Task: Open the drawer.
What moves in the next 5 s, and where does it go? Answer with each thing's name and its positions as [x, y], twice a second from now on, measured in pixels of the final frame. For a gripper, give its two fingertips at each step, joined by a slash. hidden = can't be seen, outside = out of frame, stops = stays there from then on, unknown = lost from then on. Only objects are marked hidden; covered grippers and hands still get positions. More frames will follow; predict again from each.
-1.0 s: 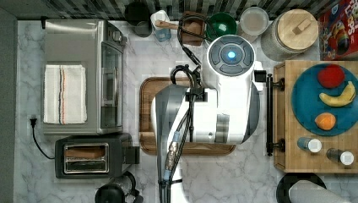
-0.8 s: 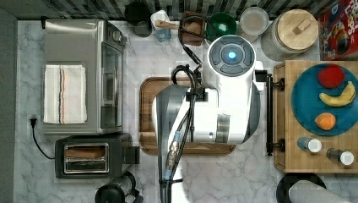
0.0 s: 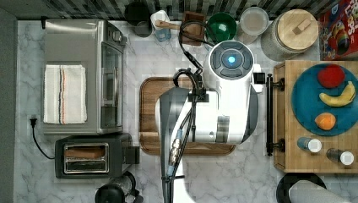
gripper: [227, 103]/[205, 84] [231, 109]/[206, 100] [252, 104]/[225, 101] [281, 101]/[253, 99] [300, 108]/[272, 104] [298, 107]/[271, 103] [289, 105]/[263, 101] [277, 111]/[253, 108] [273, 112]/[250, 110] [272, 115]/[249, 111] [271, 115]/[249, 107]

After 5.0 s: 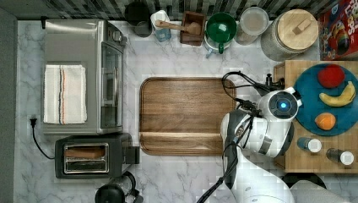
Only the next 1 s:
wooden drawer with black handle: [313, 116] [299, 116] [271, 116]
gripper: [271, 115]/[249, 107] [257, 113]/[236, 107] [227, 110]/[206, 105]

